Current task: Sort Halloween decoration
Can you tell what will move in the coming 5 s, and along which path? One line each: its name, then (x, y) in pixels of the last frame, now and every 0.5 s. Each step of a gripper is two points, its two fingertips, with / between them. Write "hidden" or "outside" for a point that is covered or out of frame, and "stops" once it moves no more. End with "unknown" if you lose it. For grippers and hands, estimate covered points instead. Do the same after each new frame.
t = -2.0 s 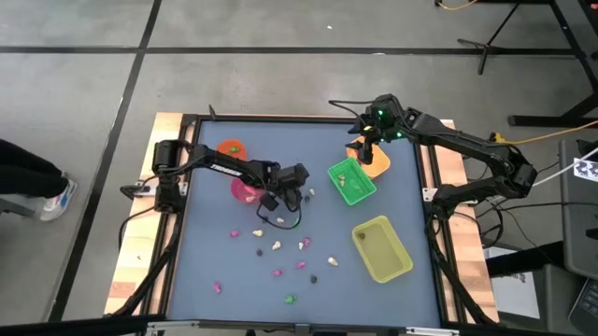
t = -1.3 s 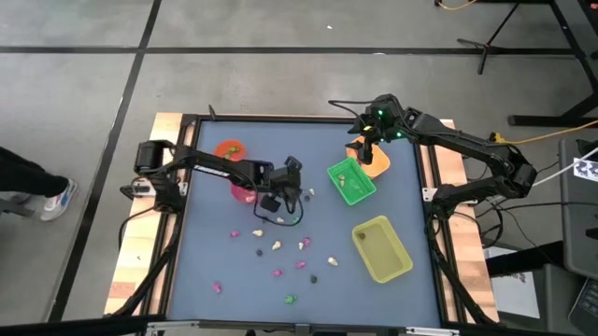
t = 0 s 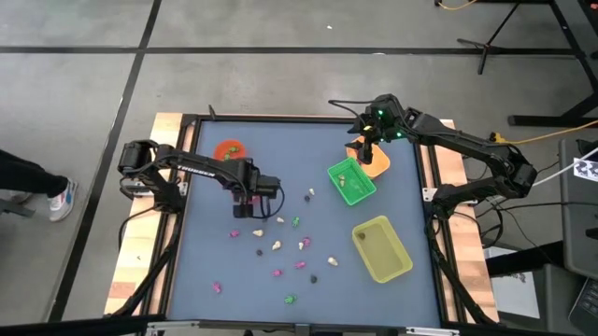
purple toy figure: (235, 233) (235, 233) (235, 233) (235, 233) hidden hidden hidden hidden hidden (280, 219) hidden
robot's left gripper: (246, 184)/(245, 193) (243, 183)/(244, 194) (238, 185)/(240, 196) (239, 205)/(243, 216) (232, 230)/(235, 240) (229, 229)/(232, 239) (229, 232)/(231, 239) (231, 236)/(231, 237) (239, 239)/(239, 239) (272, 228)/(272, 229) (284, 215)/(284, 216)
robot's right gripper: (345, 144)/(348, 132) (345, 144)/(348, 132) (346, 145)/(348, 132) (345, 145)/(348, 133) (337, 154)/(338, 143) (321, 182)/(319, 167) (311, 206)/(307, 191) (293, 217)/(289, 202) (291, 218)/(287, 204) (287, 217)/(285, 202) (282, 214)/(281, 201)

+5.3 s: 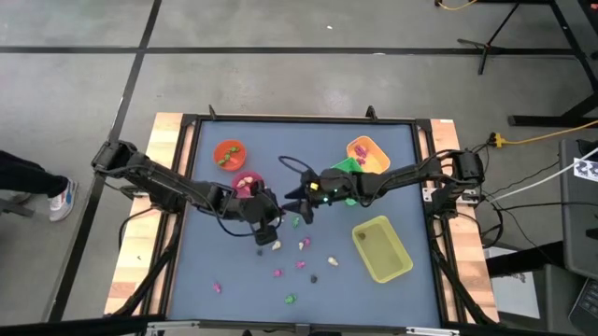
purple toy figure: hidden hidden hidden hidden hidden (298, 188) (335, 165) (361, 157) stops
robot's right gripper: (282, 206)/(285, 196) (283, 206)/(287, 199) (284, 205)/(286, 200) (285, 204)/(285, 203) (285, 204)/(285, 203) (295, 185)/(296, 184) (343, 156)/(344, 155) (368, 150)/(369, 149) (368, 150)/(369, 149) (364, 153)/(373, 146) (362, 156)/(372, 147)

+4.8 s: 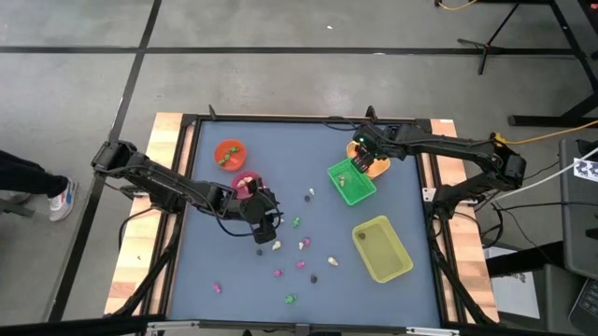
cream ghost figure: (333, 261) (333, 261) (333, 261) (333, 261) hidden hidden hidden hidden hidden (259, 185) (255, 183)
robot's left gripper: (281, 205)/(283, 214) (281, 209)/(283, 218) (279, 226)/(279, 235) (273, 241)/(271, 250) (273, 240)/(272, 249) (273, 240)/(272, 249) (273, 240)/(272, 249) (272, 242)/(271, 251) (249, 250)/(247, 259) (241, 256)/(239, 266) (243, 253)/(241, 263)
robot's right gripper: (363, 154)/(373, 145) (352, 167)/(360, 157) (331, 213)/(335, 200) (332, 266)/(333, 250) (328, 266)/(329, 251) (330, 268)/(331, 254) (330, 268)/(331, 255) (330, 263)/(330, 259) (309, 256)/(308, 250) (269, 203)/(269, 198) (253, 183)/(254, 178)

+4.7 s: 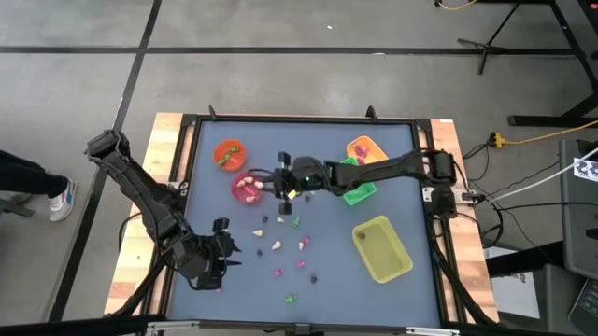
robot's right gripper: (260, 190)/(260, 184) (252, 184)/(253, 178) (251, 184)/(252, 179) (251, 185)/(252, 179) (251, 185)/(254, 171) (259, 183)/(261, 169) (292, 186)/(296, 174) (305, 196)/(311, 185) (301, 200)/(308, 190) stops

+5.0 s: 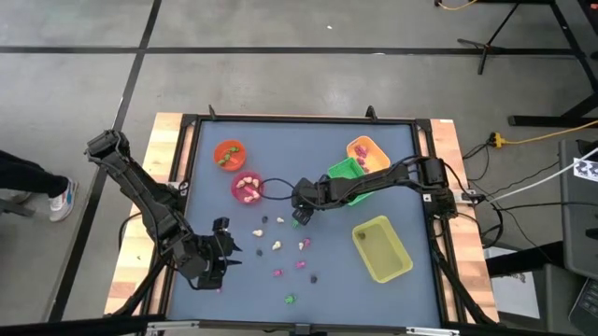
robot's left gripper: (243, 253)/(241, 263) (243, 253)/(241, 263) (243, 253)/(241, 263) (243, 253)/(241, 263) (245, 247)/(244, 257) (245, 247)/(245, 257) (246, 246)/(245, 257) (246, 246)/(245, 257) (246, 246)/(245, 257) (248, 239)/(248, 249) (256, 230)/(257, 240)
robot's right gripper: (302, 204)/(310, 195) (304, 202)/(307, 198) (304, 202)/(307, 198) (305, 206)/(307, 202) (324, 224)/(325, 219) (357, 242)/(358, 237) (371, 249)/(371, 243) (371, 249)/(371, 243) (371, 252)/(373, 242) (371, 256)/(373, 238) (368, 257)/(371, 240)

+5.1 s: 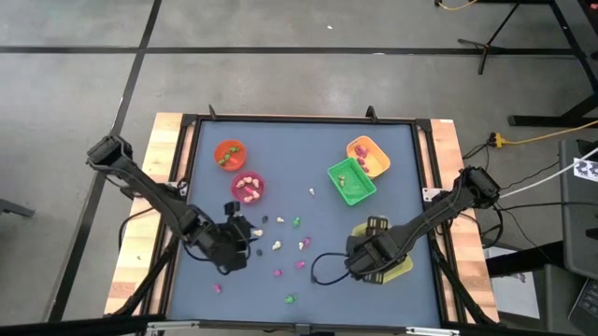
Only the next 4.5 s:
robot's left gripper: (257, 230)/(258, 239) (260, 228)/(261, 237) (262, 228)/(262, 237) (259, 227)/(260, 235) (259, 229)/(259, 237) (261, 228)/(262, 236) (262, 228)/(262, 234) (262, 229)/(262, 233) (262, 229)/(263, 233) (269, 221)/(269, 225)

